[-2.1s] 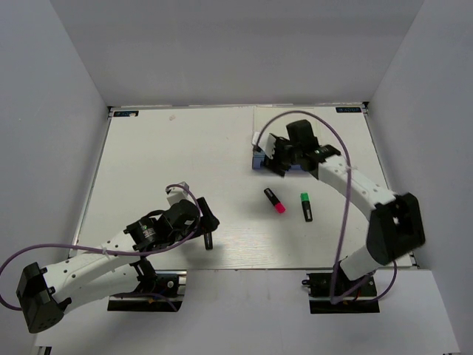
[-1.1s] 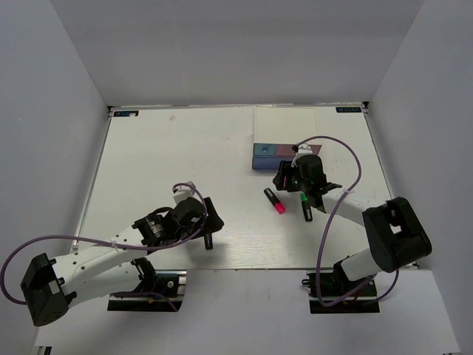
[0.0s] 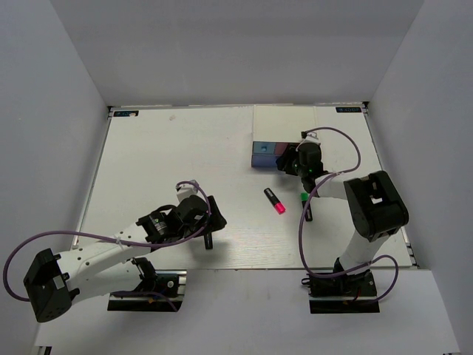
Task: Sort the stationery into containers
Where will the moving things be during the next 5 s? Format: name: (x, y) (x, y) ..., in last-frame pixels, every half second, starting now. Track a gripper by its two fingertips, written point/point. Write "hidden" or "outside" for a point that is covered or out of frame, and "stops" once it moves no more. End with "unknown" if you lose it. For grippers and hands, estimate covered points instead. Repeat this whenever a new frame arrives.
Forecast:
robot's left gripper: (203, 227)/(225, 221) (203, 228)/(225, 222) (205, 226)/(227, 220) (241, 201)/(254, 199) (273, 179)/(280, 174) (279, 169)/(287, 163) (279, 172)/(286, 167) (277, 166)/(283, 161) (276, 160)/(281, 155) (277, 161)/(281, 157) (280, 160)/(283, 156)
robot's right gripper: (278, 160)/(287, 162) (278, 159)/(286, 161) (278, 159)/(285, 160) (287, 165)/(295, 165) (315, 166)/(317, 166) (324, 171)/(325, 171) (326, 172)/(327, 172) (326, 172)/(328, 172) (327, 173)/(328, 173) stops

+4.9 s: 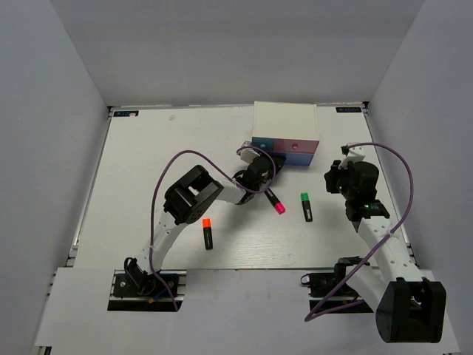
green highlighter: (306, 207) (306, 207) (306, 207) (306, 207) (306, 207) (306, 207) (306, 207) (303, 208) (298, 191) (295, 167) (294, 173)
wide blue drawer: (282, 158) (281, 159) (281, 164) (281, 169) stops
robot's left gripper: (279, 161)/(283, 156) (279, 161)/(282, 159) (279, 170)/(282, 168) (281, 182)/(283, 180) (275, 192)/(288, 183) (259, 196)/(275, 190) (202, 211)/(219, 199) (184, 234)/(203, 221) (183, 243)/(202, 234) (192, 235)/(211, 229) (197, 234)/(217, 229)
robot's right gripper: (326, 175)/(327, 175) (325, 177)/(327, 177) (323, 177)/(325, 177) (319, 178)/(322, 178) (310, 187)/(322, 184) (307, 202)/(317, 198) (302, 212)/(315, 205) (303, 208)/(308, 205) (295, 195)/(299, 189) (294, 166)/(296, 159) (294, 167)/(297, 155)

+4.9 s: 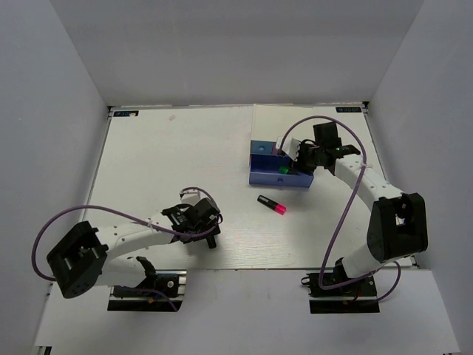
orange highlighter: (209, 233) (209, 233) (212, 231) (250, 195) (274, 169) hidden hidden (270, 171) hidden (270, 171) hidden
pink highlighter: (272, 205) (272, 205) (272, 205) (272, 205) (272, 205) (272, 205) (272, 205) (272, 205) (272, 205) (271, 204) (268, 185)
robot's left gripper: (196, 235)/(216, 229) (201, 232)/(217, 228) (209, 228)/(217, 227) (243, 193)/(251, 193) (278, 163)/(283, 168) (275, 152)/(281, 157) (268, 142)/(286, 158) (223, 165)/(248, 169) (196, 209)/(217, 204) (196, 213)/(217, 207) (196, 214)/(217, 208)
robot's right gripper: (294, 167)/(297, 156) (290, 162)/(293, 155) (286, 188)/(296, 167) (291, 188)/(291, 188) (299, 188)/(299, 188) (301, 195)/(303, 193) (295, 205)/(303, 195) (284, 216)/(290, 202) (276, 210)/(283, 195) (274, 210)/(279, 199) (272, 200)/(274, 194)

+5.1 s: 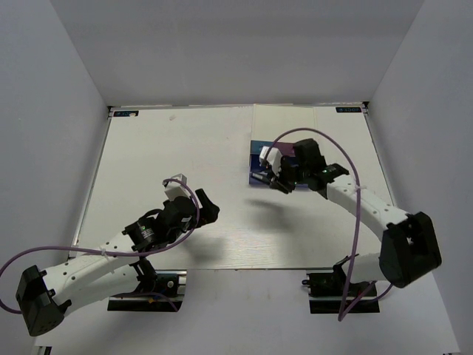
pink highlighter: (267, 180) (273, 162) (275, 170) (274, 170) (271, 169) hidden hidden hidden hidden hidden hidden
wide blue drawer: (281, 171) (281, 171) (281, 171) (281, 170) (282, 169) (285, 164) (285, 161) stops
robot's right gripper: (270, 185)/(272, 179) (280, 162)/(283, 155) (281, 165)/(284, 156) (274, 184)/(274, 184) (278, 180)/(278, 180) (282, 168)/(282, 168) (282, 161)/(282, 161) (281, 157)/(281, 157) (279, 157)/(279, 157) (273, 179)/(274, 174) (277, 174)/(277, 172)

